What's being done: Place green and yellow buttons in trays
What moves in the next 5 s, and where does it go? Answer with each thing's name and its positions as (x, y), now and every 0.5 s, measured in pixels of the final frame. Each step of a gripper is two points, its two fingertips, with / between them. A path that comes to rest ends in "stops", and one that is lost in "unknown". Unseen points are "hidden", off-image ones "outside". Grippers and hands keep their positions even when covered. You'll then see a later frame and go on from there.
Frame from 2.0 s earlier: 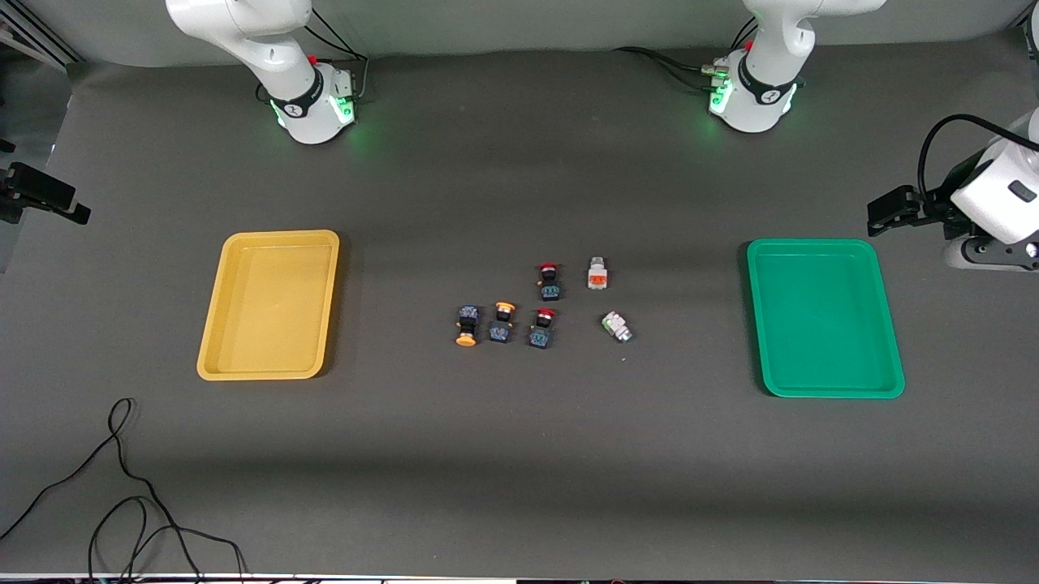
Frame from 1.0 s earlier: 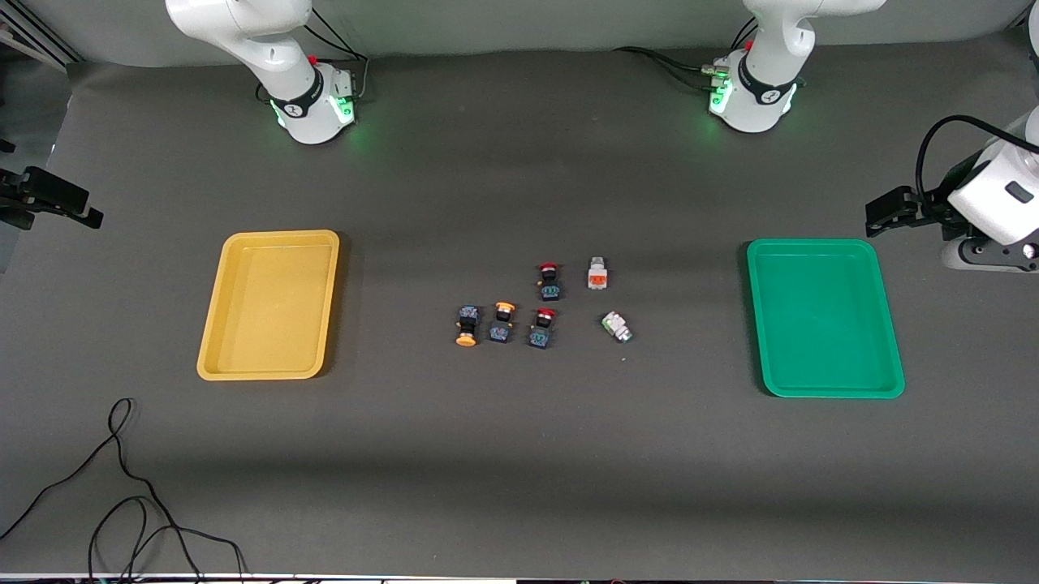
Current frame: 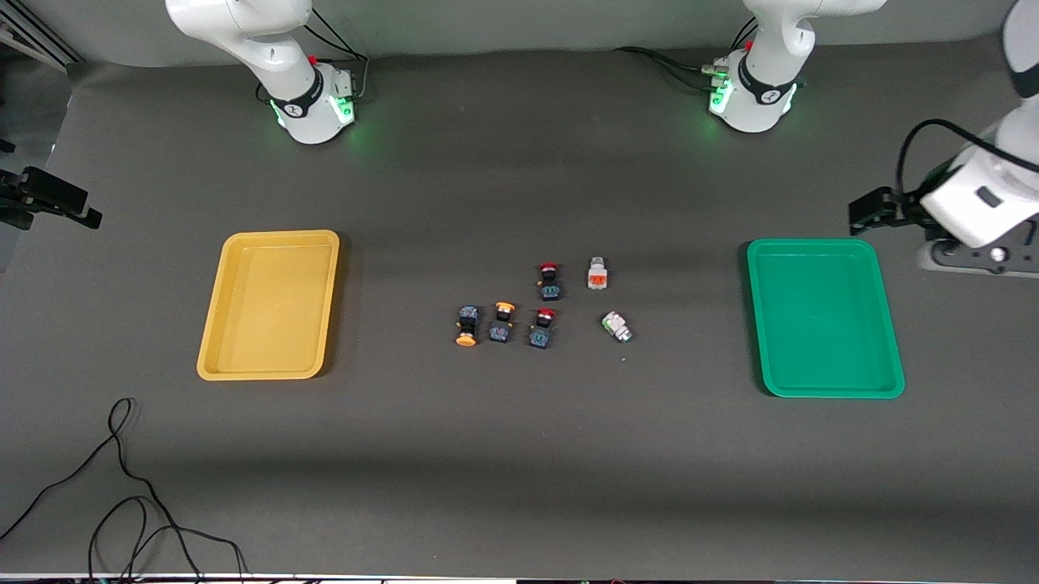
yellow button with black body: (468, 324) (468, 324) (468, 324) (468, 324) (468, 324) (468, 324) (468, 324) (469, 326) (466, 327) (381, 317) (268, 306)
white button with orange block: (597, 273) (597, 273) (597, 273) (597, 273) hidden hidden hidden hidden (627, 269) (758, 262) (853, 277)
robot's left gripper: (854, 229)/(922, 234) (746, 215)/(812, 218) (619, 197)/(678, 197) (592, 227)/(645, 227) (589, 264)/(633, 264) (585, 276)/(626, 276) (586, 277)/(621, 277) (596, 280)/(614, 280) (632, 277)/(653, 274) (759, 271)/(782, 268) (847, 288)/(870, 285)
robot's right gripper: (34, 224)/(97, 223) (26, 229)/(87, 231) (27, 228)/(89, 229) (107, 262)/(167, 259) (224, 306)/(278, 311) (356, 322)/(404, 329) (419, 329)/(462, 337) (443, 335)/(484, 343) (456, 339)/(473, 344) (363, 329)/(383, 332) (261, 324)/(280, 322)

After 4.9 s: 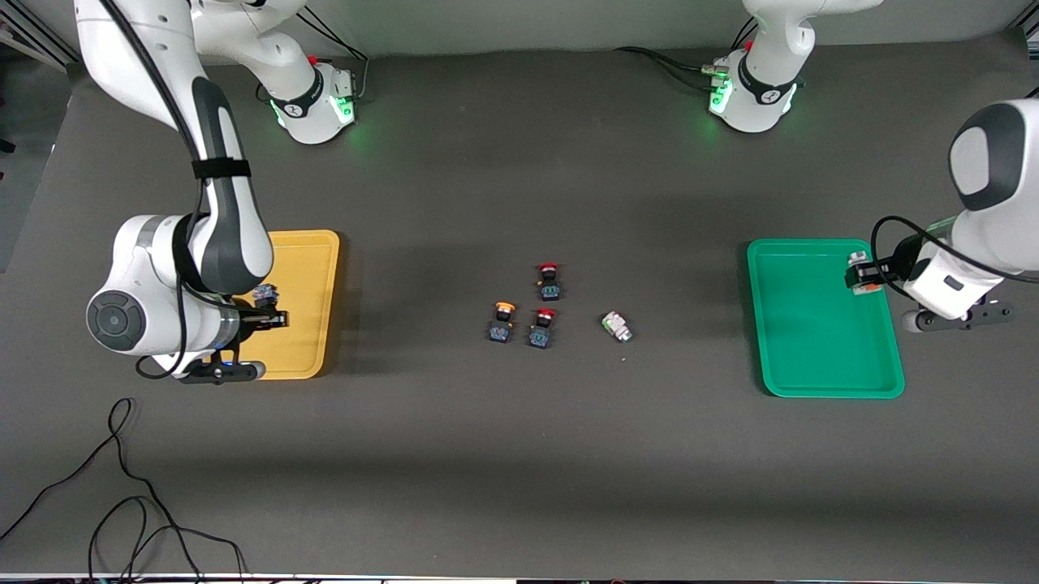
yellow button with black body: (266, 303) (279, 322) hidden hidden hidden (279, 323) hidden hidden hidden (279, 323) (279, 323)
yellow button with black body: (502, 321) (502, 321) (502, 321) (502, 321) (504, 321) (506, 321) (469, 319) (402, 314) (331, 309) (235, 304) (210, 325)
white button with orange block: (860, 273) (810, 304) (799, 310) stops
robot's left gripper: (850, 282)/(872, 279) (802, 312)/(822, 310) (787, 317)/(806, 316) (810, 321)/(857, 318) (852, 322)/(906, 317) (804, 322)/(856, 315) (728, 319)/(778, 308) (647, 311)/(695, 296) (597, 315)/(640, 297) (588, 325)/(627, 308) (602, 322)/(617, 315)
robot's right gripper: (263, 322)/(283, 321) (259, 326)/(286, 324) (270, 313)/(315, 312) (385, 311)/(430, 319) (457, 327)/(500, 339) (474, 333)/(514, 342) (491, 334)/(508, 338) (447, 338)/(466, 342) (324, 328)/(345, 329) (233, 321)/(252, 319) (210, 341)/(228, 337)

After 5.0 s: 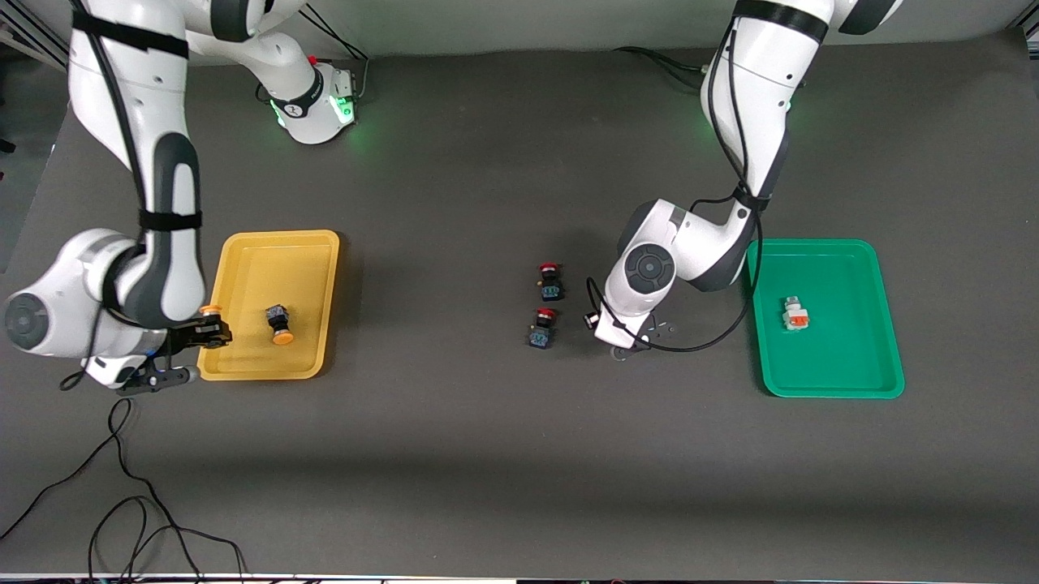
yellow button with black body: (209, 324) (244, 334) stops
white and green button: hidden hidden (750, 310) (838, 306) (864, 308) (843, 315) stops
robot's left gripper: (602, 322)/(617, 315) (613, 329)/(626, 322) (688, 306)/(705, 300) (834, 286)/(852, 284) (860, 299)/(876, 299) (832, 303)/(848, 303) (857, 306)/(906, 306) (910, 286)/(967, 286) (911, 237)/(977, 241) (858, 214)/(926, 219) (860, 212)/(928, 217)
robot's right gripper: (210, 341)/(228, 337) (239, 347)/(256, 343) (232, 350)/(262, 343) (178, 322)/(222, 310) (113, 261)/(165, 249) (55, 239)/(112, 230) (58, 243)/(116, 233) (61, 243)/(117, 233) (57, 249)/(107, 241) (63, 238)/(117, 233) (98, 241)/(153, 240)

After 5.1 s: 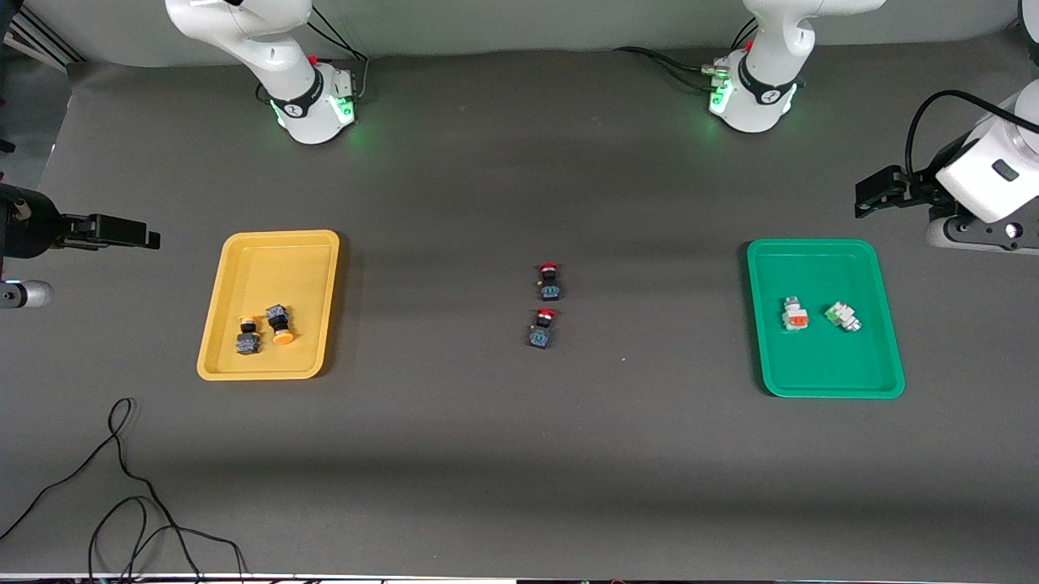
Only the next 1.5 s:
robot's right gripper: (100, 243)/(156, 242) (79, 241)/(133, 241) (77, 238)/(133, 239) (14, 222)/(79, 226)

